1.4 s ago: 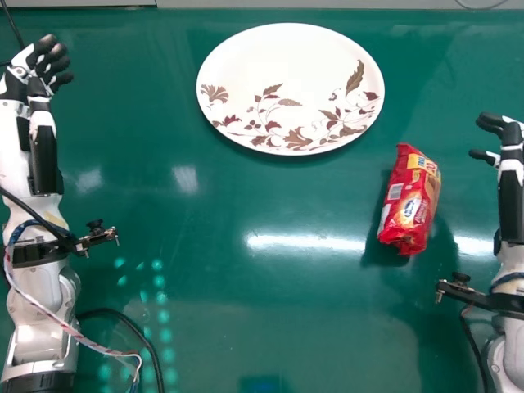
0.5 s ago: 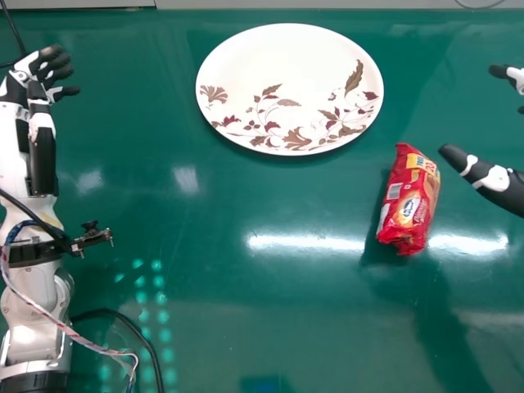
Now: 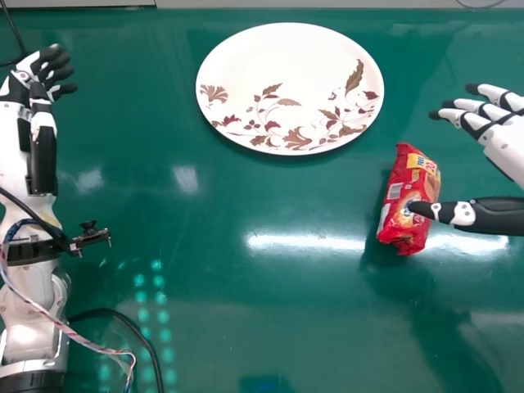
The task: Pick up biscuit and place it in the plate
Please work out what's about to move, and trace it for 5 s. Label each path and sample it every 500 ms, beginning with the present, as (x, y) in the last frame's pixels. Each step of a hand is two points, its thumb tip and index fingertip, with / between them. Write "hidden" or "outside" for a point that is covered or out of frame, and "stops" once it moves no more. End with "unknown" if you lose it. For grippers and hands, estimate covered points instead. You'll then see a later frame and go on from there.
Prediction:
left robot hand: (36, 84)/(58, 48) (36, 86)/(58, 51) (35, 87)/(59, 54) (54, 93)/(81, 64) (88, 91)/(113, 70) (95, 83)/(121, 62) (96, 82)/(123, 60) (95, 81)/(123, 58) (93, 81)/(122, 57) (97, 81)/(125, 58) (101, 80)/(129, 58)
right robot hand: (410, 206)/(431, 115) (396, 203)/(426, 122) (381, 199)/(422, 129) (377, 187)/(426, 138) (375, 205)/(454, 165) (394, 210)/(484, 177) (395, 213)/(476, 186) (392, 223)/(462, 203) (388, 229)/(445, 216) (391, 214)/(441, 205) (394, 198)/(437, 194)

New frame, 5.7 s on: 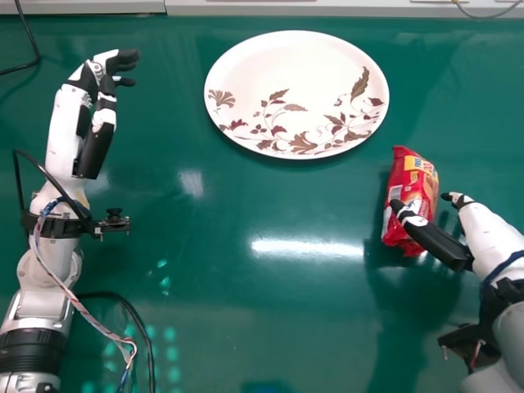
red biscuit packet: (410, 200) (413, 201) (414, 191) (409, 180) (404, 170) (404, 153) (411, 125) (417, 97) (386, 85) (329, 84) (283, 83)
left robot hand: (107, 78)/(137, 54) (110, 77)/(141, 52) (111, 77)/(142, 49) (111, 79)/(142, 51) (111, 80)/(142, 52) (112, 80)/(142, 53) (115, 77)/(143, 52) (118, 75)/(144, 52) (124, 76)/(149, 54) (131, 80)/(157, 58) (137, 83)/(164, 62)
right robot hand: (393, 202)/(443, 196) (400, 211)/(457, 210) (395, 199)/(454, 201) (391, 189)/(443, 183) (386, 179)/(432, 166) (386, 160)/(428, 144) (392, 127)/(436, 114) (398, 93)/(444, 84) (368, 82)/(410, 70) (315, 84)/(349, 68) (277, 82)/(309, 60)

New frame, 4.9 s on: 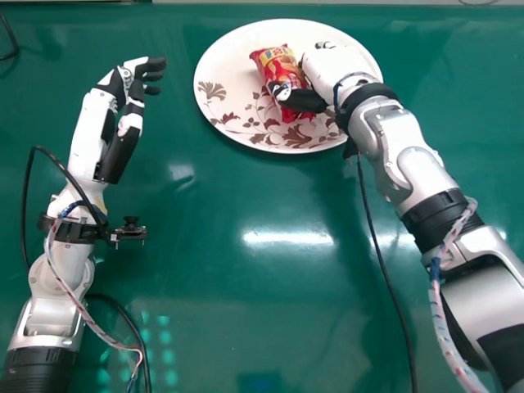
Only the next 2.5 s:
left robot hand: (137, 83)/(164, 61) (138, 85)/(164, 64) (139, 86)/(164, 67) (140, 90)/(163, 71) (129, 90)/(153, 69) (114, 89)/(138, 68)
right robot hand: (272, 86)/(300, 66) (299, 64)/(342, 40) (326, 42)/(384, 15) (373, 32)/(423, 6) (424, 47)/(442, 32) (443, 53)/(432, 43)

